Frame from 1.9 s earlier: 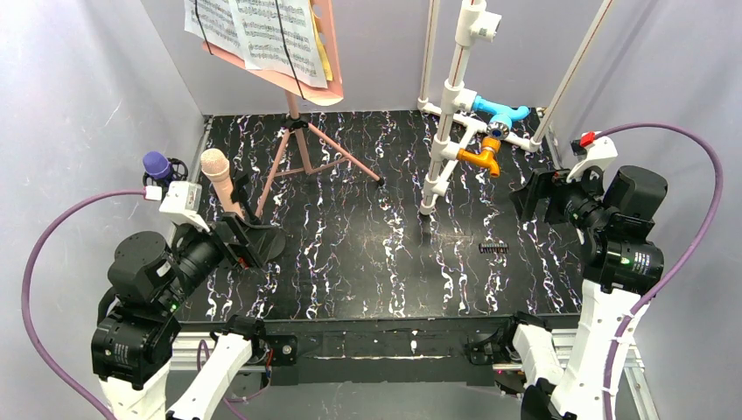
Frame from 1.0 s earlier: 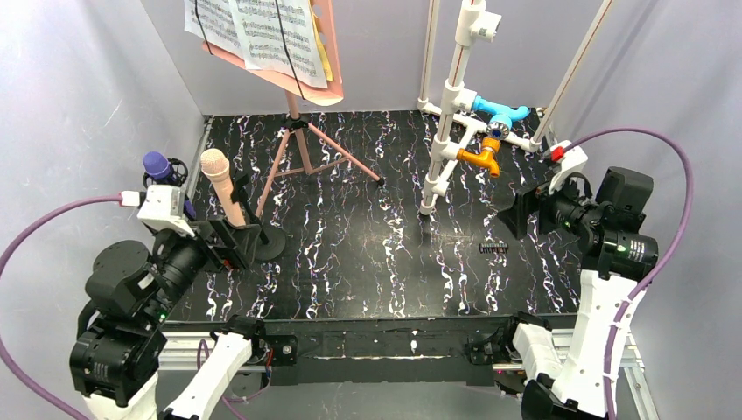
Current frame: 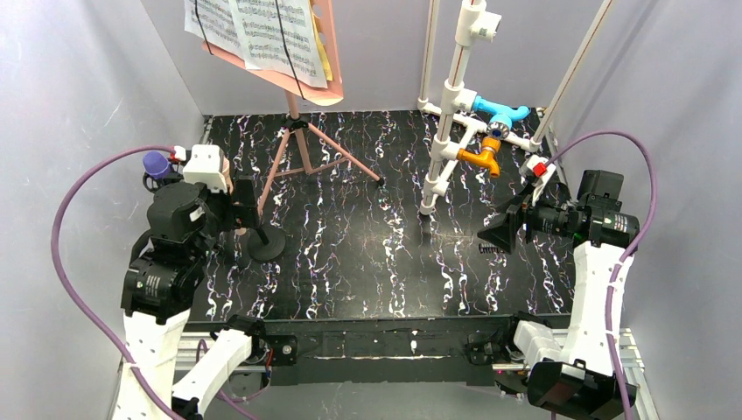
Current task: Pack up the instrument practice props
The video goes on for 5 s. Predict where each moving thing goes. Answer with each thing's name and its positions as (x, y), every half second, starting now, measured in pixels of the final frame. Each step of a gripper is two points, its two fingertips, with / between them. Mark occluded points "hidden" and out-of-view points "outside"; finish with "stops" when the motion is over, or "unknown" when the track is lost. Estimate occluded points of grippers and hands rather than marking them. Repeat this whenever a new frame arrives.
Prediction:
pink microphone: (224, 188) (224, 188) (224, 188) (225, 189) (237, 196) (250, 203) (264, 209) (280, 211) (300, 208) (337, 208) (374, 201)
black round-base microphone stand: (260, 227) (260, 227) (260, 227) (261, 228) (276, 237) (291, 245) (312, 254) (337, 263) (352, 267) (365, 273) (380, 266)
robot's left gripper: (209, 189)/(253, 194) (207, 186)/(251, 188) (216, 180)/(253, 180) (224, 182)/(247, 182) (228, 184)/(243, 184) (240, 192)/(256, 195) (264, 198)/(277, 204) (289, 204)/(300, 211) (307, 199)/(317, 207) (335, 204)/(342, 214) (379, 202)/(386, 215)

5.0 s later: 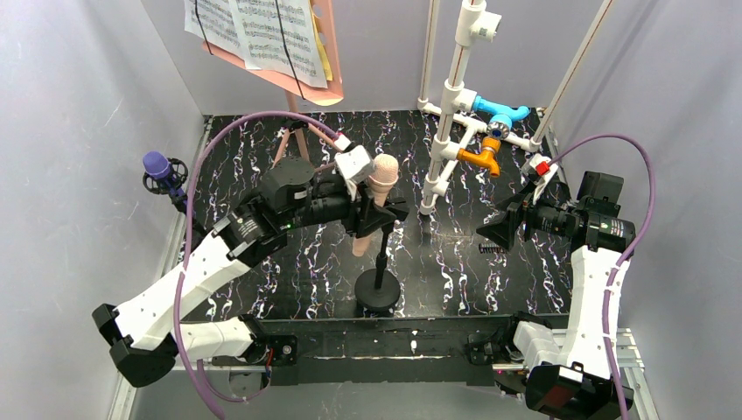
pink microphone: (374, 201) (401, 203) (420, 203) (418, 205) (413, 208) stops
black round-base microphone stand: (380, 266) (398, 259) (412, 254) stops
robot's left gripper: (390, 200)/(396, 213) (416, 203)/(421, 217) (434, 202)/(439, 216) (434, 202)/(440, 216) (417, 208)/(427, 233) (387, 210)/(406, 245) (361, 217)/(380, 251) (360, 220)/(379, 253) (359, 220)/(379, 253) (368, 223)/(386, 258) (394, 209)/(407, 251)
robot's right gripper: (477, 227)/(495, 205) (476, 232)/(492, 207) (473, 243)/(486, 213) (472, 243)/(484, 212) (470, 244)/(480, 214) (459, 257)/(463, 222) (453, 266)/(450, 224) (451, 248)/(450, 205) (430, 233)/(430, 190) (423, 238)/(423, 196) (423, 239)/(422, 203)

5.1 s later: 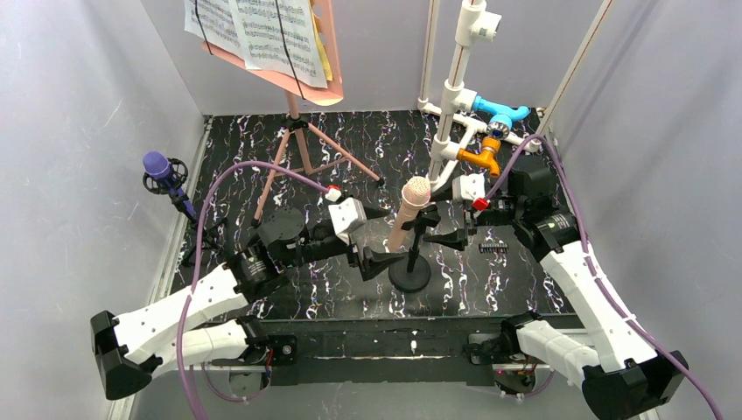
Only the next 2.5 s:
pink microphone: (409, 210) (409, 210) (409, 210) (409, 210) (394, 210) (377, 211)
robot's left gripper: (391, 211)/(405, 253) (407, 194)/(422, 233) (414, 192)/(426, 217) (417, 198)/(423, 210) (415, 196)/(420, 208) (382, 196)/(389, 208)

